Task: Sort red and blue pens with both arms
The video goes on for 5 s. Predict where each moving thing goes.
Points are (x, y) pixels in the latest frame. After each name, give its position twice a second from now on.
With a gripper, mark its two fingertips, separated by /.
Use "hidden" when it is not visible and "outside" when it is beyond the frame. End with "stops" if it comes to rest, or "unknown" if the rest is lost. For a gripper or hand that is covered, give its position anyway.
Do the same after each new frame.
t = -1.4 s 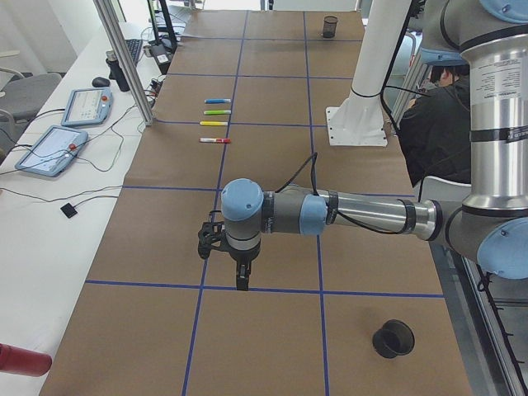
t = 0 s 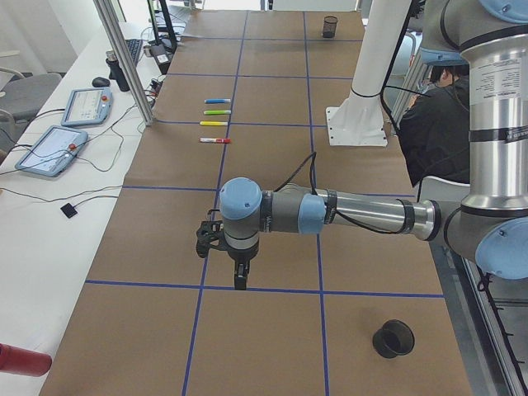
robot's left gripper: (242, 285)/(245, 255) (239, 283)/(243, 254) (239, 283)/(243, 253) (238, 281)/(242, 251) (209, 255)/(219, 229) (183, 228)/(196, 205) (176, 182)/(187, 163) (191, 143)/(198, 128) (204, 135)/(209, 122) (216, 137)/(220, 125) (218, 141)/(222, 131)
robot's right gripper: (271, 13)/(272, 8) (272, 13)/(272, 8) (271, 13)/(272, 8) (264, 11)/(265, 6) (256, 8)/(255, 3) (253, 8)/(253, 2) (255, 11)/(255, 6) (256, 14)/(255, 9) (249, 19)/(249, 13) (239, 32)/(240, 26) (235, 40)/(236, 34)

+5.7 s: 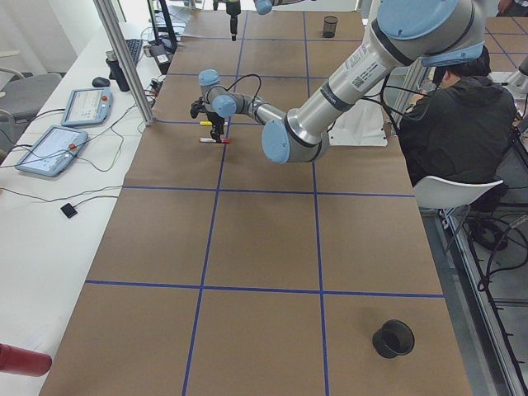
white marker with red cap: (214, 140) (214, 140) (214, 140) (213, 140) (204, 141) (195, 142) (189, 146) stops
robot's left gripper: (219, 143)/(222, 135) (219, 145)/(222, 138) (220, 145)/(222, 139) (222, 144)/(224, 139) (218, 141)/(219, 138) (204, 142)/(205, 140) (198, 149)/(198, 146) stops
robot's right gripper: (235, 42)/(236, 36) (235, 42)/(236, 37) (235, 42)/(236, 36) (235, 42)/(236, 36) (235, 42)/(236, 36) (232, 45)/(233, 39) (227, 67)/(228, 59) (222, 87)/(223, 78) (222, 96)/(223, 87) (224, 102)/(225, 94) (225, 104)/(226, 97)

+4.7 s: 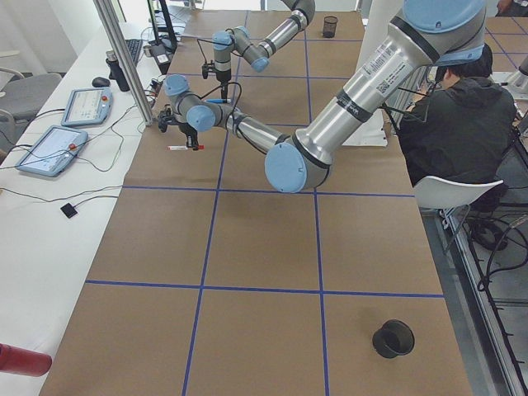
white marker with red cap: (186, 148) (186, 148) (186, 148) (186, 148) (186, 148) (187, 153) (188, 158) (186, 166) (189, 185) (202, 213) (231, 242)
blue marker: (218, 101) (218, 101) (218, 101) (218, 101) (218, 99) (216, 89) (216, 77) (228, 58) (241, 40) (256, 24) (276, 10)
robot's left gripper: (196, 150)/(196, 147) (196, 150)/(196, 147) (196, 150)/(196, 147) (196, 150)/(196, 147) (196, 150)/(196, 147) (198, 152)/(198, 149) (197, 162)/(198, 159) (196, 170)/(197, 167) (196, 187)/(198, 183) (212, 218)/(215, 215) (244, 249)/(246, 245)
robot's right gripper: (225, 103)/(225, 95) (225, 104)/(226, 97) (226, 104)/(226, 99) (226, 105)/(226, 100) (225, 103)/(225, 101) (218, 95)/(218, 93) (226, 79)/(226, 77) (236, 59)/(236, 57) (249, 40)/(248, 38) (265, 25)/(264, 23) (284, 6)/(283, 5)

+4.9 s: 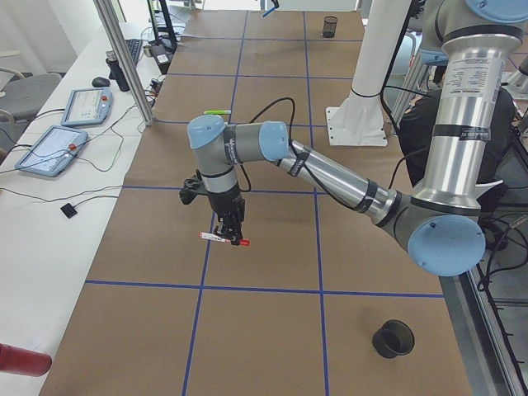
white marker with red cap: (224, 239) (247, 249) (263, 254) (265, 250) (266, 248) (266, 246) (266, 245) (266, 244) (271, 247) (287, 260) hidden
blue marker: (270, 12) (292, 6) (311, 2) (323, 4) (329, 6) (331, 10) (332, 17) (331, 25) stops
robot's left gripper: (235, 244)/(237, 239) (263, 260)/(265, 256) (278, 259)/(279, 255) (280, 254)/(281, 250) (279, 253)/(281, 249) (279, 251)/(280, 247) (279, 250)/(280, 246) (279, 250)/(281, 245) (282, 251)/(283, 246) (305, 266)/(306, 261) (353, 288)/(351, 282)
robot's right gripper: (278, 12)/(277, 10) outside outside (332, 1)/(333, 0) (337, 5)/(338, 4) (338, 8)/(339, 8) (338, 10)/(340, 9) (337, 11)/(341, 9) (328, 12)/(333, 8) (312, 13)/(316, 7) (299, 13)/(302, 6)

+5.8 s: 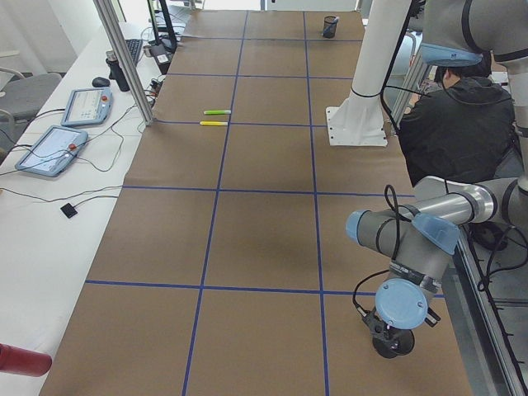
robot's left gripper: (416, 300)/(411, 296) (424, 300)/(418, 296) (414, 308)/(408, 305) (412, 306)/(406, 303) (413, 304)/(407, 301) (409, 305)/(403, 302) (411, 308)/(396, 302) (402, 309)/(372, 292) (368, 303)/(344, 275) (328, 313)/(315, 278) (277, 301)/(273, 266)

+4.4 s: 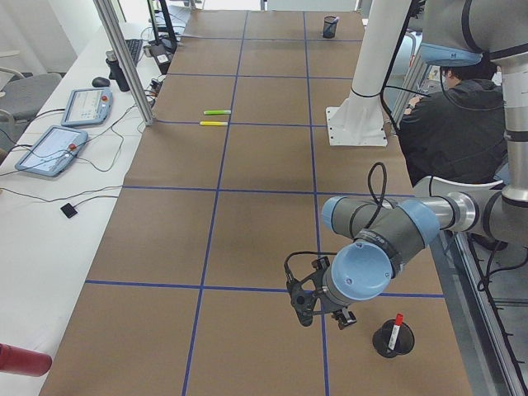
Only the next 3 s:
robot's left gripper: (333, 314)/(318, 278) (283, 303)/(278, 268) (239, 270)/(240, 239) (224, 256)/(228, 227) (224, 263)/(228, 234) (227, 268)/(229, 239) (231, 271)/(232, 242)
robot's right gripper: (266, 5)/outside (267, 6)/(270, 1) (266, 6)/(269, 1) (262, 9)/(264, 4) (257, 14)/(260, 9) stops

